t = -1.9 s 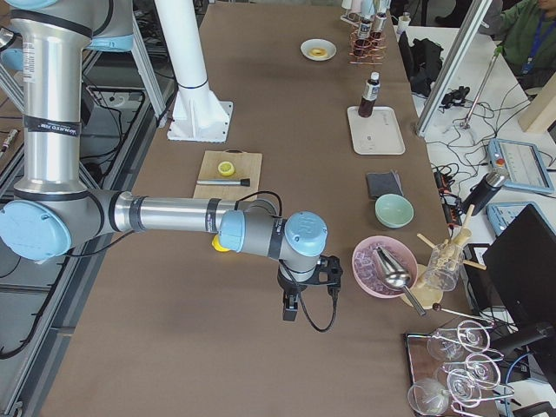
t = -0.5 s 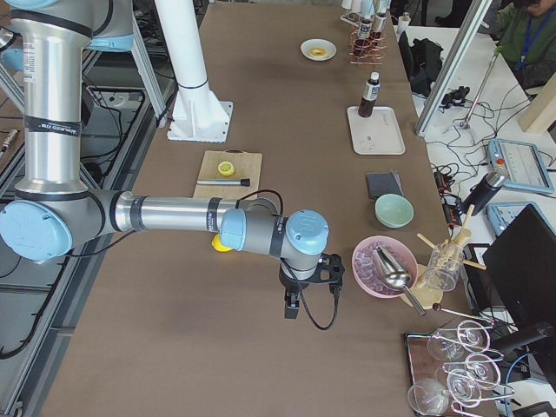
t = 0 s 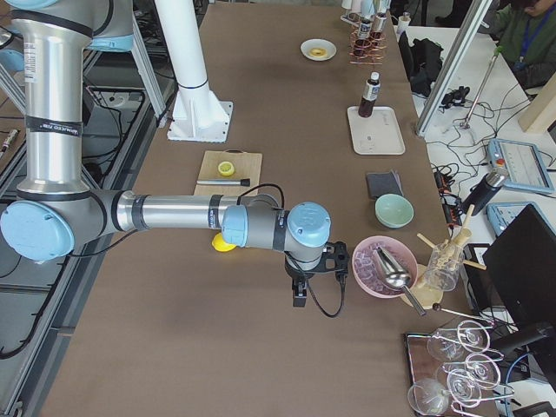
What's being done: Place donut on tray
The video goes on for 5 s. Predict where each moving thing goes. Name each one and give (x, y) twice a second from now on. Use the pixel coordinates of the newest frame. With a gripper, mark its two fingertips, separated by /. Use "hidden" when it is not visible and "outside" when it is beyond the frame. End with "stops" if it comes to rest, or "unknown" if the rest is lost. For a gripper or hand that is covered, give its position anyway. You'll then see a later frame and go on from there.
white plate: (318, 49) (318, 49) (318, 49) (318, 49) (318, 49) (318, 49) (318, 49) (322, 49) (326, 49) (331, 49) (326, 64)
glazed donut: (318, 52) (318, 52) (318, 52) (318, 52) (318, 52) (318, 52) (318, 52) (322, 52) (327, 51) (333, 51) (328, 67)
robot's left gripper: outside/(323, 1) (329, 17)/(324, 22) (326, 39)/(322, 44) (327, 35)/(323, 40) (327, 34)/(324, 40) (327, 38)/(324, 42) (325, 41)/(322, 45) (323, 44)/(323, 44) (327, 42)/(327, 42) (331, 41)/(331, 41) (329, 55)/(329, 55)
robot's right gripper: (297, 268)/(297, 300) (297, 268)/(299, 300) (296, 269)/(298, 300) (297, 268)/(299, 299) (297, 268)/(299, 299) (297, 268)/(299, 299) (297, 268)/(299, 299) (297, 268)/(299, 299) (298, 267)/(300, 297) (305, 253)/(309, 284) (306, 236)/(313, 265)

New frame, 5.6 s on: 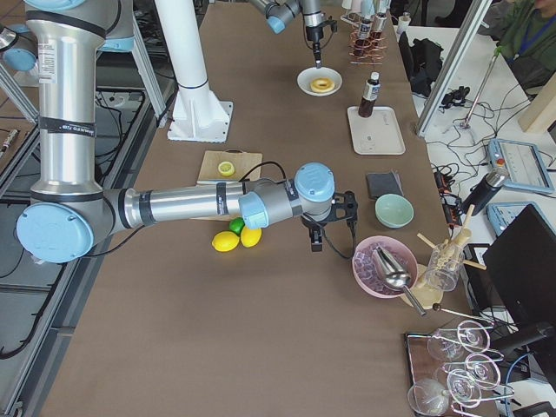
white plate: (320, 82) (317, 95) (315, 108) (314, 114) stops
glazed donut: (322, 85) (320, 99) (317, 112) (316, 119) (316, 119) stops
robot's left gripper: (315, 74)/(315, 75) (305, 92)/(305, 92) (307, 99)/(307, 99) stops
robot's right gripper: (316, 208)/(316, 235) (317, 169)/(312, 193) (308, 134)/(300, 153) (296, 123)/(287, 140) (293, 119)/(286, 131) (295, 120)/(288, 131) (298, 116)/(292, 125) (298, 119)/(292, 127) (297, 118)/(291, 126) (297, 122)/(290, 131) (295, 124)/(291, 130)

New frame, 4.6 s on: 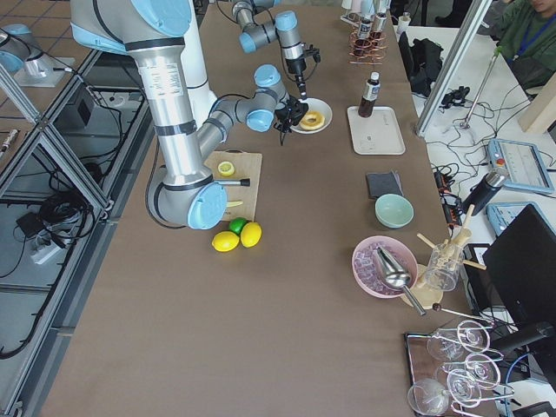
white plate: (309, 116) (310, 114) (311, 113) (316, 114) (321, 116) (353, 120) (373, 124) (375, 130) (376, 135) stops
glazed donut: (311, 120) (312, 118) (313, 117) (319, 118) (324, 119) (355, 123) (375, 128) (376, 134) (378, 139) stops
robot's left gripper: (304, 100)/(304, 101) (303, 100)/(303, 100) (303, 99)/(303, 99) (303, 85)/(303, 90) (310, 63)/(308, 70) (317, 48)/(313, 55) (317, 49)/(312, 55) (316, 49)/(312, 55) (317, 49)/(312, 55) (315, 45)/(311, 51) (318, 24)/(313, 29)
robot's right gripper: (297, 123)/(290, 132) (294, 125)/(292, 128) (294, 125)/(293, 126) (294, 124)/(293, 125) (303, 126)/(302, 127) (337, 128)/(337, 128) (359, 130)/(358, 130) (362, 136)/(360, 137) (359, 126)/(350, 134) (359, 112)/(344, 125) (345, 135)/(332, 151)

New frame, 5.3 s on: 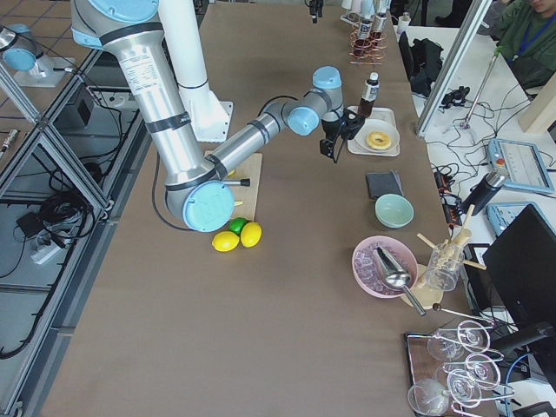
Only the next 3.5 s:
robot's left gripper: (322, 8)/(317, 13) outside outside outside outside stops
robot's right gripper: (340, 163)/(329, 182) (325, 224)/(322, 247) (298, 267)/(298, 295) (290, 278)/(288, 307) (290, 281)/(287, 311) stops

